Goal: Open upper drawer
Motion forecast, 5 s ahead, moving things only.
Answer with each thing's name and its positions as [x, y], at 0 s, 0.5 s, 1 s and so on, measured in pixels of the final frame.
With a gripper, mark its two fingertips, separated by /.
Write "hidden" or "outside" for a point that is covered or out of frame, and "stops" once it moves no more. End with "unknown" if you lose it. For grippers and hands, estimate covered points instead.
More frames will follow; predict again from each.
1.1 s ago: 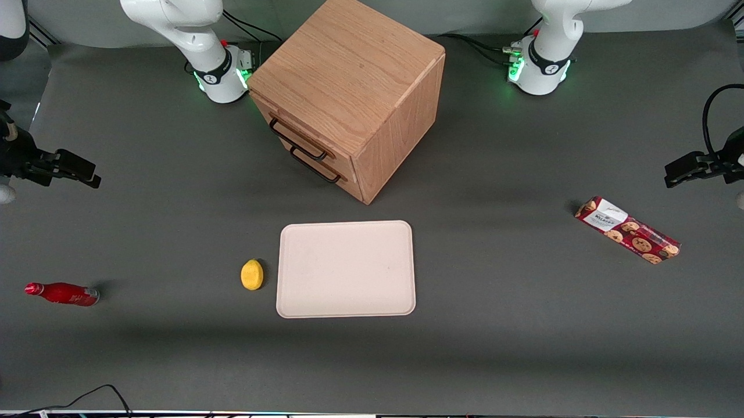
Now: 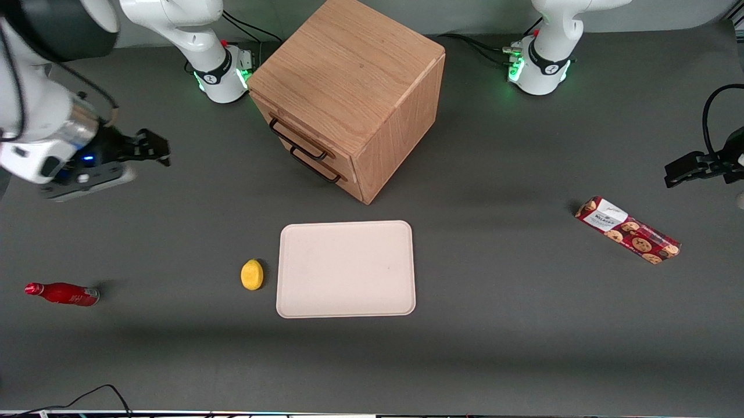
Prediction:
wooden upper drawer with black handle: [341, 92] [341, 92] [341, 92] [341, 92] [341, 92] [341, 92] [334, 99] [327, 108] [320, 118] [308, 132] [295, 148]
gripper: [125, 177]/[168, 163] [198, 172]/[231, 144] [253, 169]/[280, 140] [272, 170]/[296, 142] [280, 168]/[303, 141] [282, 172]/[304, 145] [279, 180]/[301, 153] [266, 190]/[290, 164] [250, 201]/[275, 176] [232, 213]/[260, 189] [211, 225]/[240, 203]

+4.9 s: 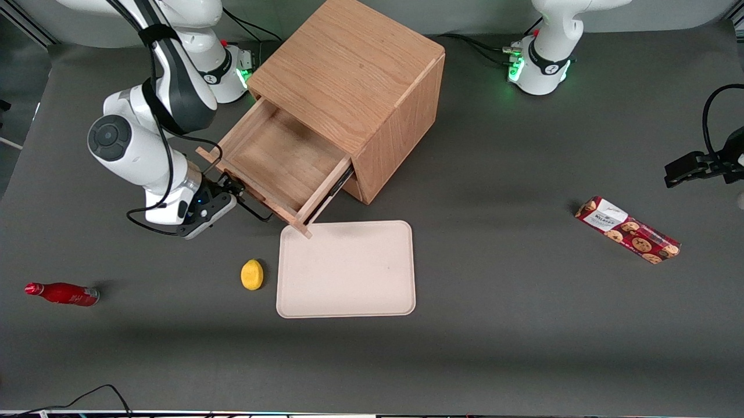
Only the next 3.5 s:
wooden upper drawer with black handle: [296, 146] [287, 157] [282, 163] stops
gripper: [212, 224]/[241, 201] [201, 234]/[232, 212] [194, 242]/[225, 221] [191, 246]/[222, 224] [182, 243]/[214, 221] [155, 229]/[192, 206] [74, 179]/[119, 171] [44, 134]/[87, 138]

